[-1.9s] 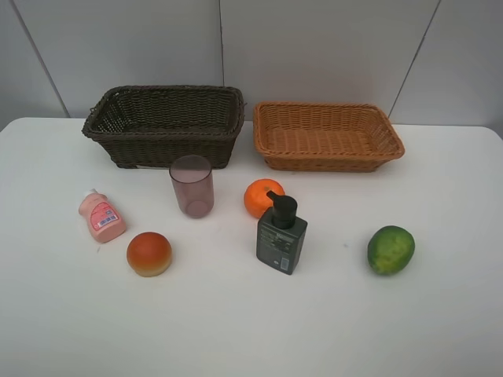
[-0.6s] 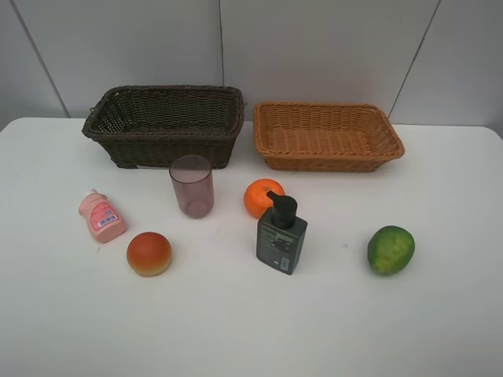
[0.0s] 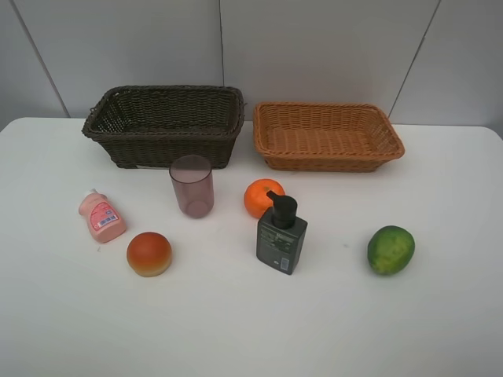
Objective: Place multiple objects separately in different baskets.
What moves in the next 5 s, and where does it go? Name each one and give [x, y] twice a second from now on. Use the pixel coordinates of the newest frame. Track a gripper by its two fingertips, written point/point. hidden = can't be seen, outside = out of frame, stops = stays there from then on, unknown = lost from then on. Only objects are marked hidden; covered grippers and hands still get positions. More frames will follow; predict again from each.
green mango: [391, 250] [391, 250] [391, 250] [391, 250] [391, 250] [391, 250] [391, 250] [390, 250] [390, 251] [391, 241] [393, 230]
black robot gripper: outside outside [476, 192]/[501, 220] [414, 191]/[483, 218] [394, 208]/[461, 233] [376, 225]/[440, 249] [358, 243]/[419, 265] [359, 248]/[413, 267] [362, 252]/[408, 268] [364, 243]/[410, 256] [365, 233]/[412, 244]

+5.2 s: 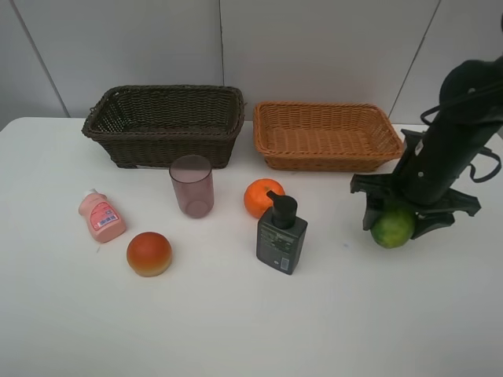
green mango: [394, 225] [391, 140] [376, 123] [357, 123] [349, 124] [345, 127] [341, 129] stops
black robot gripper: [365, 229]/[413, 238] [364, 146]/[410, 149] [352, 130]/[393, 129] [338, 131]/[371, 127] [329, 132]/[366, 125] [322, 133]/[365, 125] [326, 130]/[370, 121] [324, 104]/[371, 90] [294, 118]/[341, 96] [270, 154]/[317, 124] [255, 193]/[298, 156]

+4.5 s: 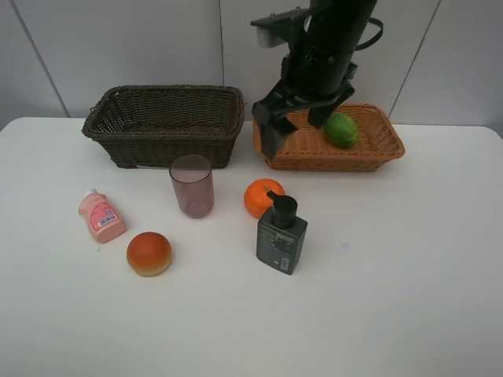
black robot gripper: [270, 156]/[316, 126] [254, 194]/[297, 157] [257, 204]/[296, 165] [266, 219]/[304, 179] [264, 230]/[301, 189] [262, 237]/[298, 194] [265, 243]/[300, 199] [266, 249]/[301, 206] [266, 252]/[301, 211] [268, 252]/[300, 216] [271, 250]/[296, 224]

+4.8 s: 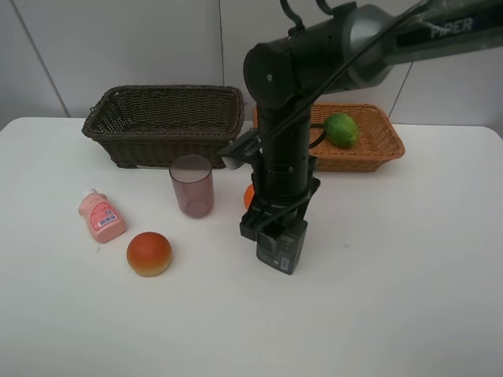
black pump bottle: [281, 235] [283, 236] [283, 236] [283, 236] [282, 222] [285, 202] [269, 137] [223, 80] [204, 78] [207, 94] [209, 111]
black robot gripper: [270, 251]/[298, 221] [274, 248]/[293, 228] [275, 247]/[292, 229] [275, 247]/[292, 229] [274, 233]/[292, 215] [276, 213]/[295, 196] [259, 146]/[279, 131] [214, 90]/[232, 77] [195, 88]/[213, 77] [197, 105]/[216, 95] [196, 117]/[222, 106]

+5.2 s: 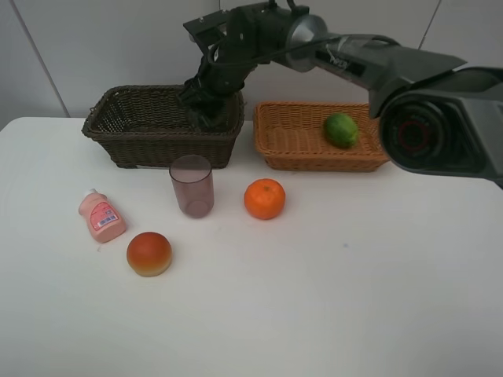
black robot gripper: [193, 119]/[227, 106] [196, 106]/[233, 91] [200, 94]/[238, 76] [218, 92]/[259, 71] [219, 94]/[264, 76] [238, 136]/[284, 114] [242, 172]/[286, 151] [242, 186]/[285, 165] [242, 199]/[284, 178] [245, 210]/[286, 189] [245, 211]/[285, 190]

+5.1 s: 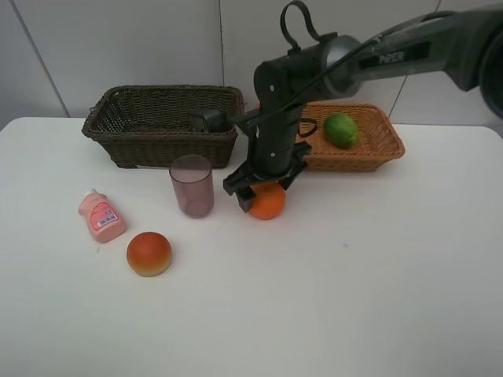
orange: [264, 199] [266, 199] [267, 199] [268, 199] [279, 185] [298, 161] [351, 130] [339, 123] [326, 117] [315, 120] [309, 126]
black robot gripper: [245, 211]/[285, 190] [249, 218]/[287, 196] [252, 218]/[286, 197] [252, 218]/[287, 197] [261, 206]/[299, 183] [277, 183]/[318, 159] [330, 147]/[370, 126] [318, 138]/[356, 120] [307, 129]/[343, 115] [300, 126]/[338, 113] [298, 126]/[339, 114]

